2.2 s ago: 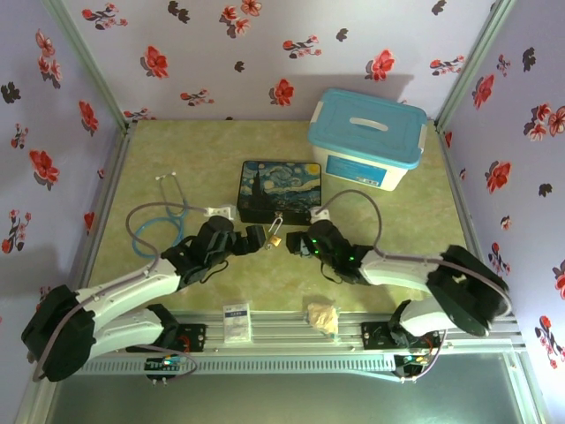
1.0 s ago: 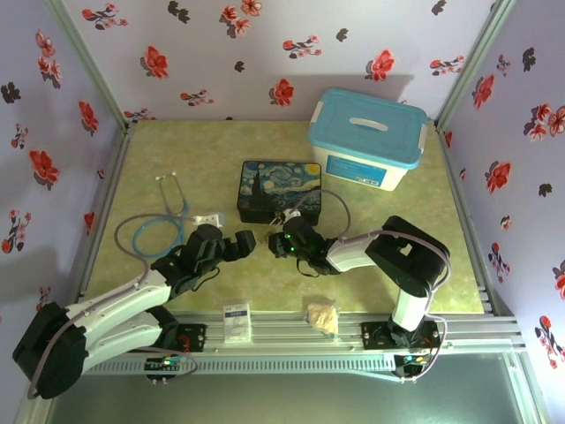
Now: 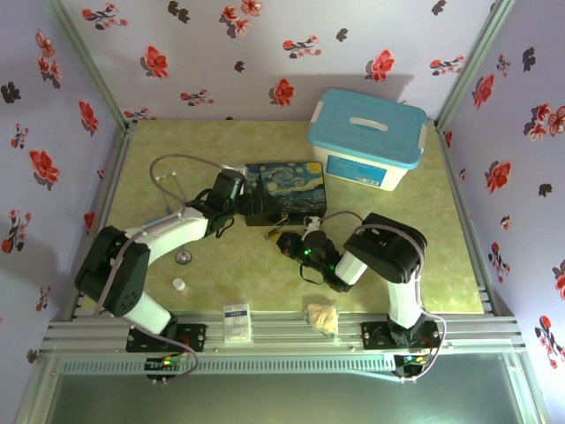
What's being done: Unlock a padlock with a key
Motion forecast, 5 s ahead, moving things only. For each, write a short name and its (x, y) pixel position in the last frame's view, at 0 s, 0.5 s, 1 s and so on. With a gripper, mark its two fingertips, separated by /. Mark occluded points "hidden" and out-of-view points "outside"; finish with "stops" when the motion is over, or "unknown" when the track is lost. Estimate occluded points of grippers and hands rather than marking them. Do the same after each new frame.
brass padlock with key: (276, 231) (280, 228) (282, 224) (283, 224) (282, 221) stops
robot's right gripper: (278, 236)/(279, 236) (282, 232)/(282, 232) (286, 230)/(286, 231) (286, 229)/(286, 229) (283, 222)/(283, 222) (294, 224)/(296, 227) (273, 219)/(284, 227) (275, 223)/(279, 226) (279, 227)/(284, 231) (271, 225)/(283, 231) (284, 231)/(284, 231)

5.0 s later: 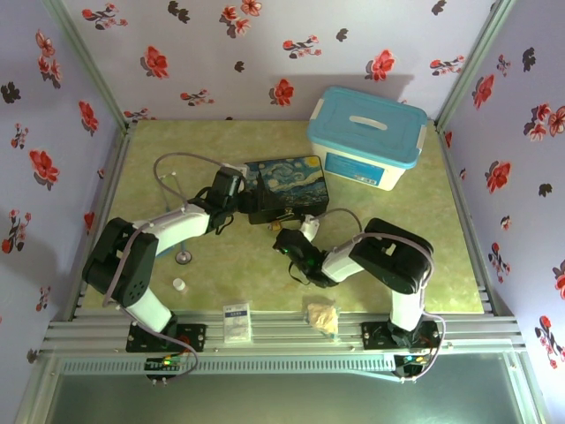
robot's right gripper: (284, 231)/(284, 231) (288, 231)/(288, 231) (279, 231)/(296, 233) (272, 231)/(291, 230) (278, 228)/(288, 228) (296, 224)/(299, 225) (286, 220)/(300, 223) (276, 221)/(291, 223) (277, 219)/(288, 221) (277, 219)/(283, 221) (280, 222)/(283, 223)

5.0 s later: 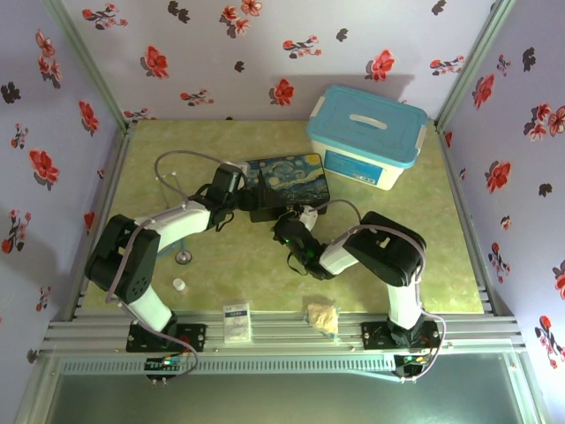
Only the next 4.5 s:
brass padlock with key: (282, 219) (288, 218) (298, 217) (312, 223) (327, 235) (344, 243) (352, 249) stops
robot's left gripper: (237, 191)/(257, 192) (238, 191)/(257, 192) (239, 191)/(257, 192) (237, 191)/(256, 192) (233, 195)/(253, 196) (230, 198)/(250, 199) (227, 199)/(248, 200) (175, 195)/(206, 189) (143, 208)/(176, 201) (145, 205)/(175, 197)
robot's right gripper: (280, 222)/(283, 223) (285, 218)/(287, 220) (296, 215)/(297, 216) (308, 228)/(309, 229) (314, 238)/(316, 239) (342, 245)/(348, 248) (355, 245)/(366, 250) (382, 201)/(415, 210) (394, 207)/(425, 216) (385, 201)/(415, 209)

